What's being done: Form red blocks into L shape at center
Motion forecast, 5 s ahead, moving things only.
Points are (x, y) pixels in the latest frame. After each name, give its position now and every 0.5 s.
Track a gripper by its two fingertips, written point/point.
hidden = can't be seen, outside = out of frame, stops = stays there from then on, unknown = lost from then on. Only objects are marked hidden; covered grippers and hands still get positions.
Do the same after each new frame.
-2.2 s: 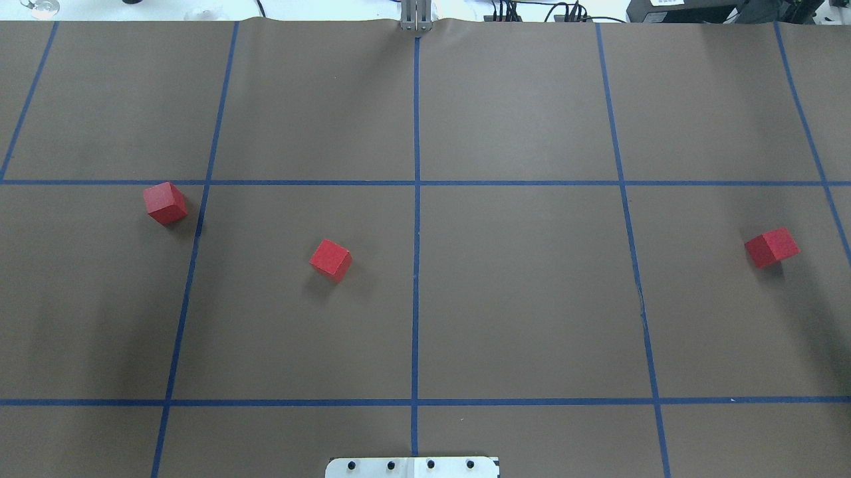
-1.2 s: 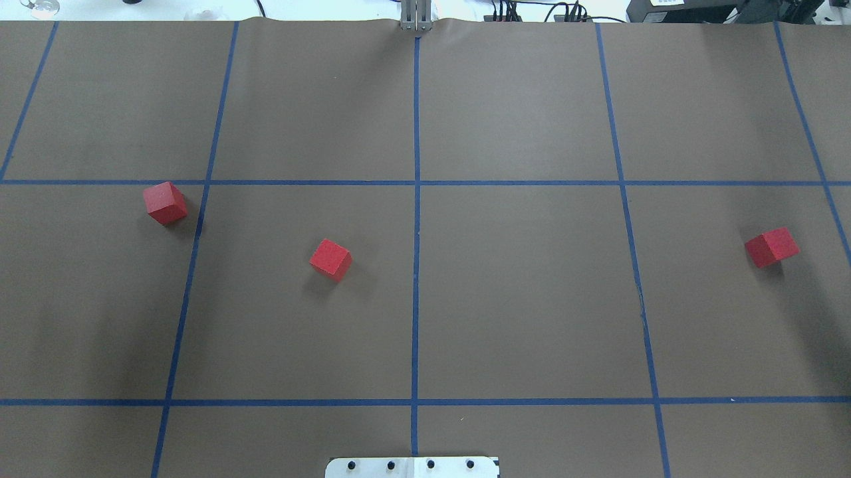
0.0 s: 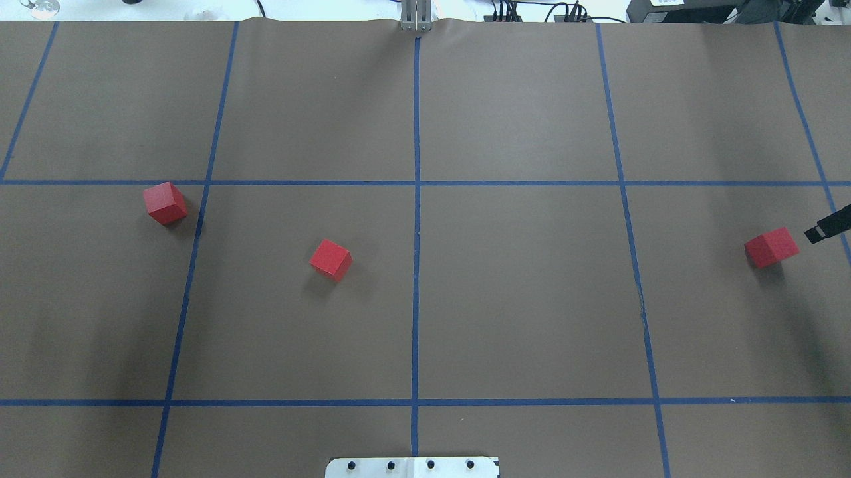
red cube block: (771, 247) (771, 247) (771, 247) (771, 247) (687, 245) (601, 243) (516, 248) (430, 260) (416, 264) stops
robot's right gripper: (810, 237)/(849, 221) (781, 246)/(822, 227) (769, 255)/(809, 237) (759, 254)/(791, 239) (747, 241)/(770, 232) (628, 227)/(655, 224) (478, 240)/(507, 242) (407, 256)/(436, 258) stops

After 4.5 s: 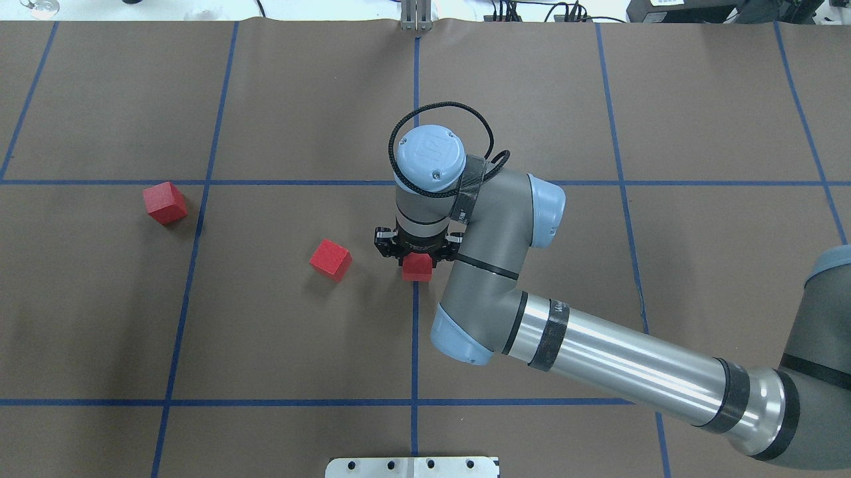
robot's left gripper: outside outside outside outside outside outside (44, 202)/(84, 193) (181, 203)/(221, 203) (258, 223)/(303, 229) (279, 244)/(321, 262) (294, 254)/(336, 276)
robot's right gripper: (406, 262)/(434, 264) (403, 261)/(431, 263) (402, 261)/(429, 262) (403, 261)/(431, 263) (394, 260)/(440, 261) (389, 248)/(439, 249) (466, 220)/(518, 225) (546, 204)/(596, 206) (582, 192)/(632, 194) (612, 194)/(662, 194) (623, 200)/(673, 201)

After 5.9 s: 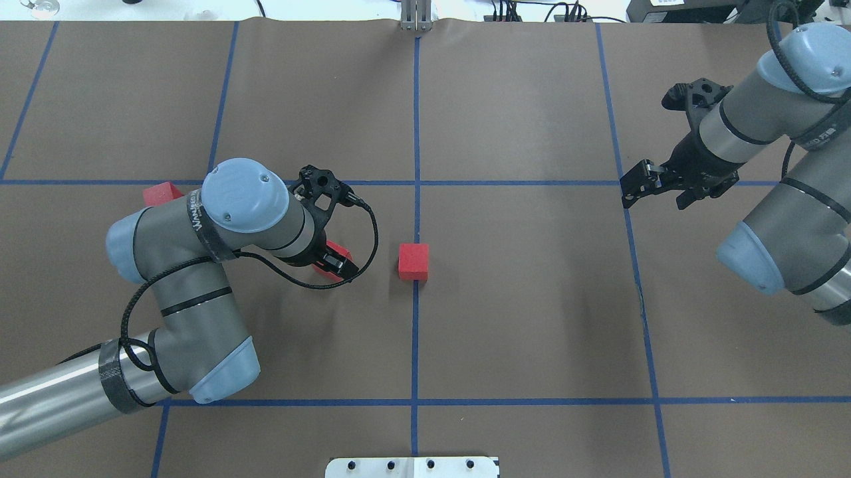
red cube block: (331, 259) (331, 259) (332, 257) (339, 242) (370, 222) (400, 218) (414, 229) stops
robot's left gripper: (305, 249)/(346, 273) (312, 250)/(352, 275) (322, 251)/(346, 265) (327, 229)/(353, 242) (365, 210)/(393, 218) (391, 212)/(418, 215) (402, 225)/(430, 226) stops

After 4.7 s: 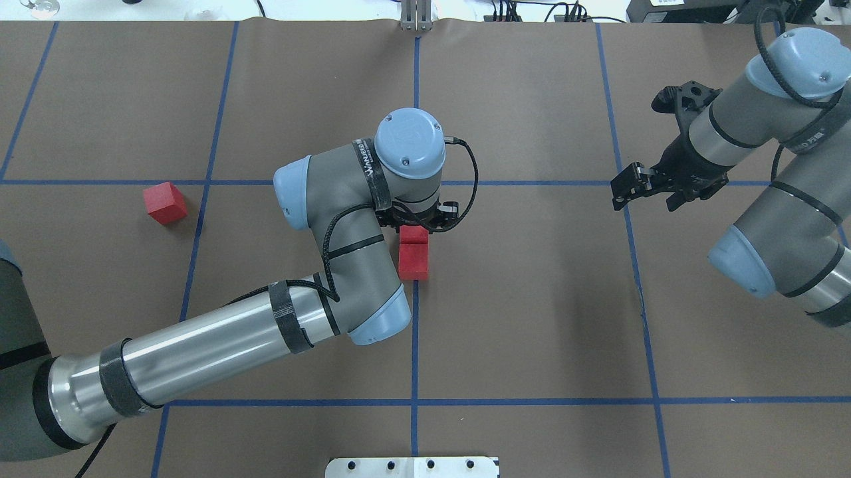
robot's left gripper: (401, 228)/(430, 229) (401, 228)/(429, 229) (399, 230)/(427, 231) (398, 235)/(426, 236) (400, 241)/(428, 241) (400, 242)/(428, 242) (391, 241)/(434, 242) (380, 238)/(430, 239) (267, 232)/(318, 237) (138, 225)/(192, 224) (117, 221)/(167, 209)

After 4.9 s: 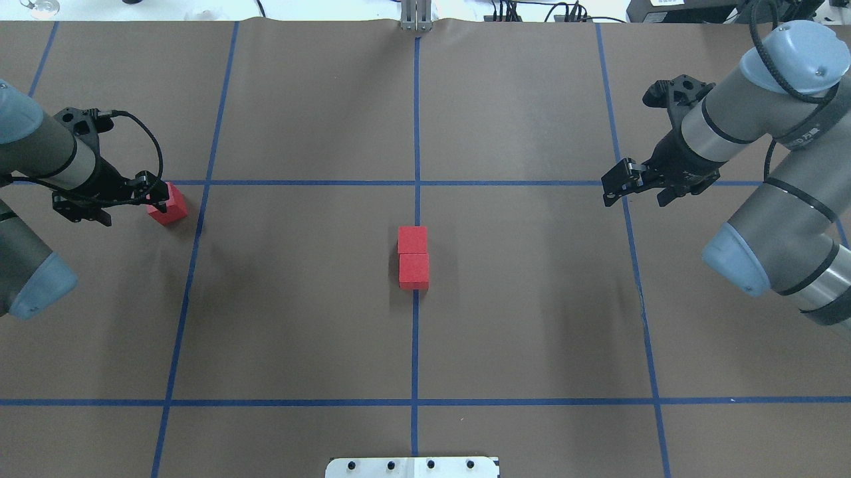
red cube block: (165, 203) (165, 203) (165, 203) (165, 202) (168, 195) (183, 186) (281, 229) (350, 237) (371, 235) (378, 236) (379, 238)
robot's left gripper: (114, 222)/(165, 210) (132, 214)/(179, 199) (138, 212)/(185, 196) (142, 214)/(180, 201) (160, 200)/(187, 190) (174, 196)/(201, 179) (276, 251)/(293, 225) (356, 247)/(366, 221) (365, 249)/(372, 223) (378, 248)/(382, 221) (380, 253)/(384, 227)

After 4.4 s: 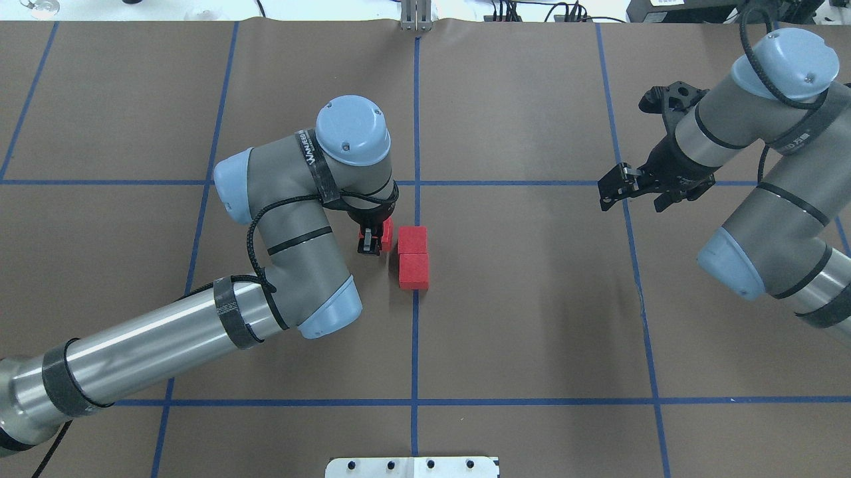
robot's left gripper: (376, 247)/(380, 221) (380, 252)/(384, 226) (380, 254)/(384, 228) (382, 254)/(385, 228) (382, 254)/(385, 228) (383, 253)/(386, 227) (384, 261)/(388, 230) (387, 267)/(393, 222) (379, 263)/(386, 219) (353, 270)/(362, 225) (350, 279)/(360, 235)

